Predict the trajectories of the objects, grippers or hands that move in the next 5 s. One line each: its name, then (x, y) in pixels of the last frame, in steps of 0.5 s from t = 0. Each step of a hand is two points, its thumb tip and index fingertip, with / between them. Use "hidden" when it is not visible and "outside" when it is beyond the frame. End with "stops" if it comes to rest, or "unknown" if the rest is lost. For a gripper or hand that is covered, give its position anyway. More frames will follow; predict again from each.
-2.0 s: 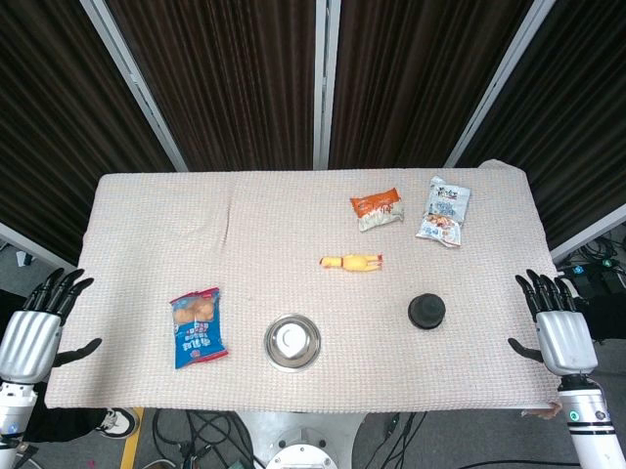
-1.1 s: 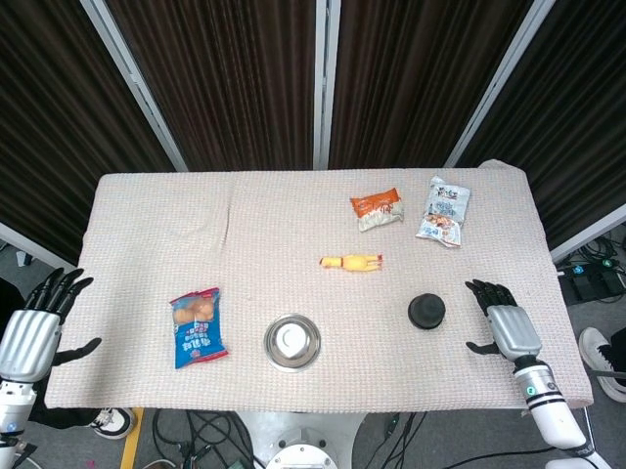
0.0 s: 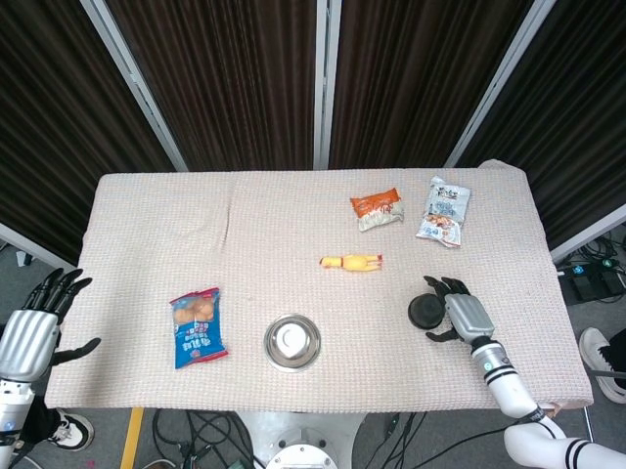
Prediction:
black dice cup cover: (427, 310) (427, 310) (427, 307) (436, 287) (444, 273) (445, 277) (438, 279) (449, 287) (363, 303) (386, 300) (422, 289)
black round dice cup base: (425, 312) (425, 312) (425, 309) (433, 288) (440, 275) (441, 279) (435, 280) (446, 289) (362, 305) (384, 302) (420, 291)
right hand: (426, 333)/(424, 277) (423, 331)/(420, 277) (423, 328)/(420, 274) (431, 308)/(448, 253) (437, 298)/(458, 240) (438, 302)/(458, 243) (431, 304)/(452, 241) (444, 309)/(460, 255) (365, 325)/(367, 270) (385, 323)/(389, 267) (420, 311)/(431, 258)

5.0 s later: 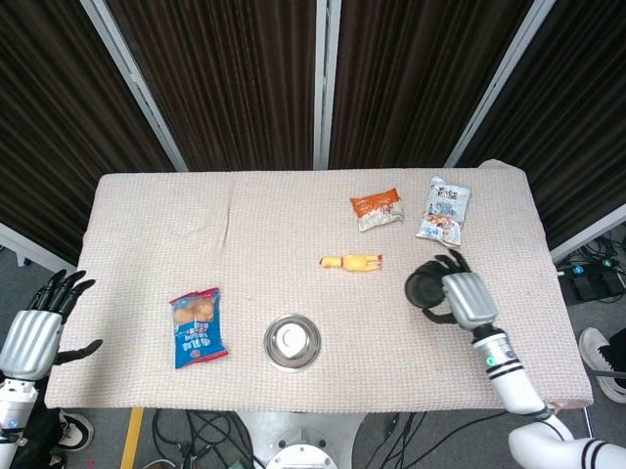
black dice cup cover: (426, 287) (366, 307) (436, 299) (423, 305) (422, 307) (422, 310) (423, 311) (423, 311) (424, 304) (462, 296) (471, 303)
black round dice cup base: (424, 289) (364, 309) (434, 301) (421, 307) stops
right hand: (424, 310)/(435, 257) (368, 330)/(369, 275) (434, 320)/(446, 271) (420, 325)/(430, 278) (419, 326)/(426, 278) (421, 331)/(414, 278) (424, 332)/(416, 274) (423, 327)/(415, 272) (421, 322)/(418, 267) (459, 312)/(463, 257) (471, 321)/(474, 262)

